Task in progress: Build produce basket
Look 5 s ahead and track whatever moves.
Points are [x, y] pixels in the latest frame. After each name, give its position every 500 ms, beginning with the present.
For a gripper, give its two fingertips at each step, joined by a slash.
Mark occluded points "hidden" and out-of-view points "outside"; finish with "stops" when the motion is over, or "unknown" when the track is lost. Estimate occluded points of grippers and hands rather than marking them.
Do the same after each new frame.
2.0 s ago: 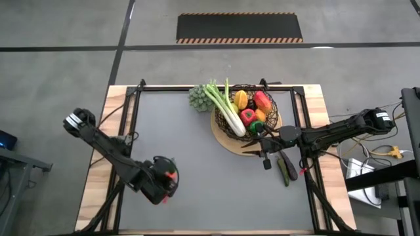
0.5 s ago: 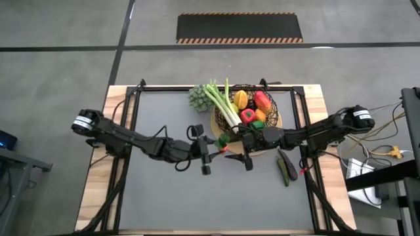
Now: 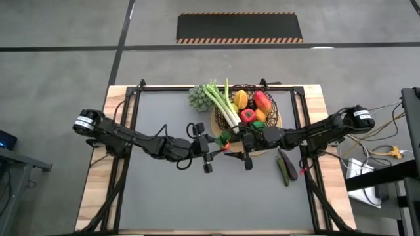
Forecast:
orange carrot with green leaves: [224, 142] [225, 143] [224, 145] [222, 147] [226, 144] [230, 121] [233, 90] [247, 82] [261, 81] [261, 80] [253, 78]
robot's left gripper: [224, 141]/[226, 148] [225, 141]/[226, 148] [222, 137]/[224, 151] [214, 135]/[216, 150] [211, 137]/[213, 152] [207, 135]/[209, 151] [207, 138]/[208, 153] stops
robot's right gripper: [224, 153]/[223, 144] [224, 150]/[223, 147] [224, 150]/[224, 148] [225, 152]/[224, 150] [233, 152]/[233, 149] [238, 127]/[239, 124] [230, 101]/[232, 99] [245, 88]/[247, 87] [256, 87]/[258, 87] [256, 85]/[258, 85] [250, 83]/[252, 83]

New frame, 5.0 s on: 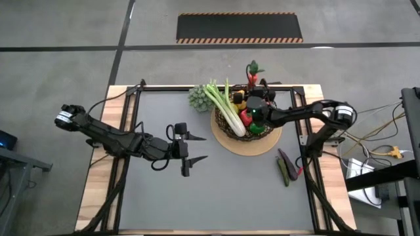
orange carrot with green leaves: [253, 78] [252, 79] [251, 85] stops
robot's right gripper: [250, 83]/[252, 83] [249, 85]/[251, 85] [246, 88]/[253, 87] [243, 87]/[254, 86] [242, 98]/[252, 92] [246, 150]/[251, 142] [274, 170]/[282, 163] [278, 171]/[287, 164] [276, 172]/[284, 166] [275, 172]/[282, 166] [278, 169]/[279, 169]

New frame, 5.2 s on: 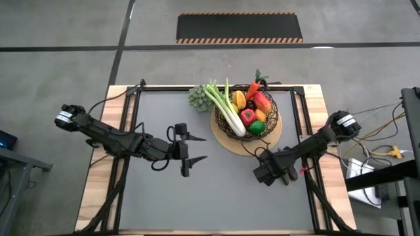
green cucumber: [283, 171] [250, 164] [240, 155] [240, 154] [240, 153] [241, 153] [241, 153] [241, 153] [241, 149] [241, 139] [241, 130]
robot's left gripper: [206, 141]/[207, 156] [212, 143]/[213, 158] [227, 146]/[228, 161] [240, 148]/[240, 162] [241, 146]/[241, 157] [240, 146]/[240, 154] [240, 146]/[240, 155] [240, 150]/[240, 152] [241, 150]/[241, 150] [241, 136]/[241, 136] [242, 123]/[242, 123]
robot's right gripper: [278, 168]/[278, 168] [251, 164]/[251, 164] [242, 154]/[242, 154] [242, 154]/[242, 154] [242, 154]/[242, 154] [242, 154]/[242, 154] [242, 154]/[242, 154] [242, 155]/[242, 155] [242, 156]/[244, 151] [246, 155]/[251, 142] [250, 152]/[254, 139]

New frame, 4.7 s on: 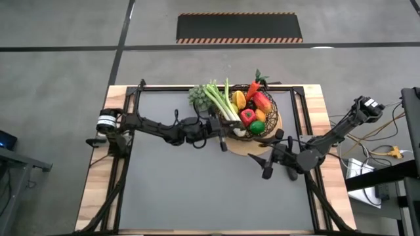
purple eggplant: [289, 166] [289, 166] [289, 166] [289, 166] [289, 166] hidden hidden hidden hidden hidden [275, 176]
robot's left gripper: [240, 124]/[240, 124] [246, 124]/[246, 125] [246, 126]/[247, 127] [245, 124]/[247, 130] [235, 125]/[236, 133] [213, 133]/[214, 141] [209, 131]/[210, 139] stops
robot's right gripper: [249, 154]/[253, 140] [250, 151]/[254, 139] [250, 152]/[254, 139] [250, 152]/[255, 139] [250, 153]/[254, 140] [251, 168]/[255, 158] [272, 172]/[281, 164] [284, 172]/[294, 164] [284, 172]/[292, 165] [283, 172]/[287, 169] [281, 180]/[283, 176]

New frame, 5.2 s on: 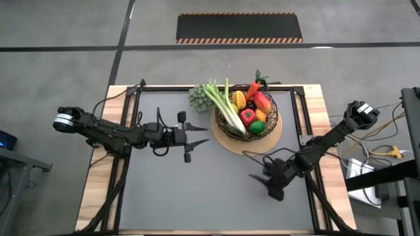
purple eggplant: [262, 182] [244, 170] [245, 142] [253, 123] [253, 117] [250, 120] stops
robot's left gripper: [208, 130]/[209, 139] [208, 130]/[209, 138] [204, 133]/[205, 141] [197, 132]/[197, 140] [197, 132]/[198, 141] [197, 133]/[198, 141] [197, 133]/[198, 141] [197, 133]/[198, 141] [197, 134]/[198, 143] [181, 141]/[181, 149] [167, 128]/[169, 136]
robot's right gripper: [270, 189]/[271, 185] [243, 178]/[243, 173] [243, 145]/[244, 141] [260, 127]/[262, 123] [265, 110]/[263, 106] [260, 111]/[256, 109] [262, 117]/[257, 114] [263, 119]/[256, 114] [260, 119]/[257, 112] [237, 149]/[237, 144] [245, 134]/[245, 132]

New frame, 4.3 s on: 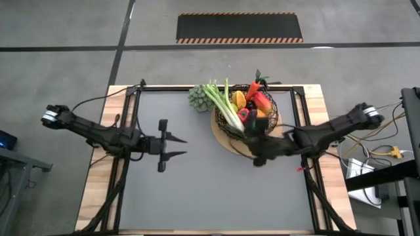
robot's left gripper: [188, 142]/[188, 150] [171, 132]/[172, 140] [160, 124]/[162, 132] [160, 126]/[162, 134] [162, 130]/[163, 137] stops
robot's right gripper: [246, 138]/[246, 131] [241, 141]/[241, 138] [254, 126]/[254, 125] [264, 130]/[264, 129] [271, 137]/[271, 136] [270, 137]/[270, 136] [265, 134]/[265, 133] stops

